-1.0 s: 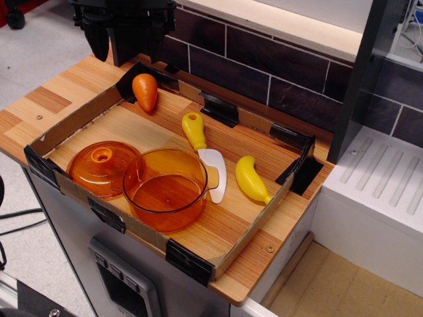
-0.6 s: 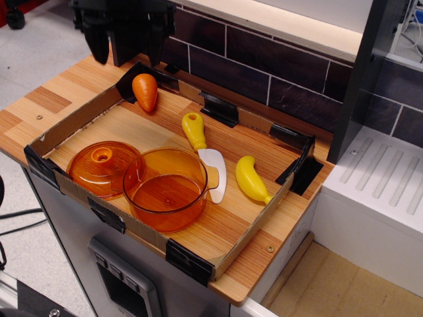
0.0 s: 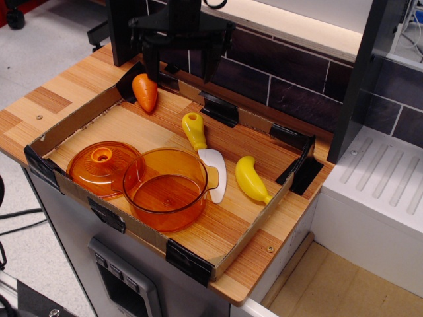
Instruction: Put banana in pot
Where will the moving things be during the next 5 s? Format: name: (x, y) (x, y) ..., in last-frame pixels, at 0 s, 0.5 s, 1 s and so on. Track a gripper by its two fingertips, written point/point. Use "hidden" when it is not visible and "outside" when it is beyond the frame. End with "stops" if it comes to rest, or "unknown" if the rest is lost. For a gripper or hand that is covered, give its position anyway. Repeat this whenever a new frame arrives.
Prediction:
yellow toy banana: (251, 180) (251, 180) (251, 180) (251, 180) (251, 180) (251, 180) (251, 180) (262, 172) (275, 129) (220, 123) (153, 147)
black robot gripper: (153, 81)/(206, 82) (193, 117)/(247, 113) (217, 145)/(270, 135) (227, 164)/(279, 150) (233, 170)/(284, 156) (234, 186)/(283, 173) (235, 197)/(281, 184) (252, 190)/(281, 183) (264, 147)/(290, 140) (207, 143)/(236, 135) (140, 167)/(170, 160)

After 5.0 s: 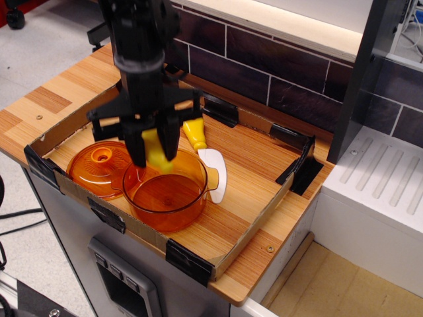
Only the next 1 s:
yellow toy banana: (153, 147) (157, 171) (162, 195)
black robot gripper: (140, 167)/(170, 160) (142, 162)/(184, 153) (145, 139)/(206, 124)

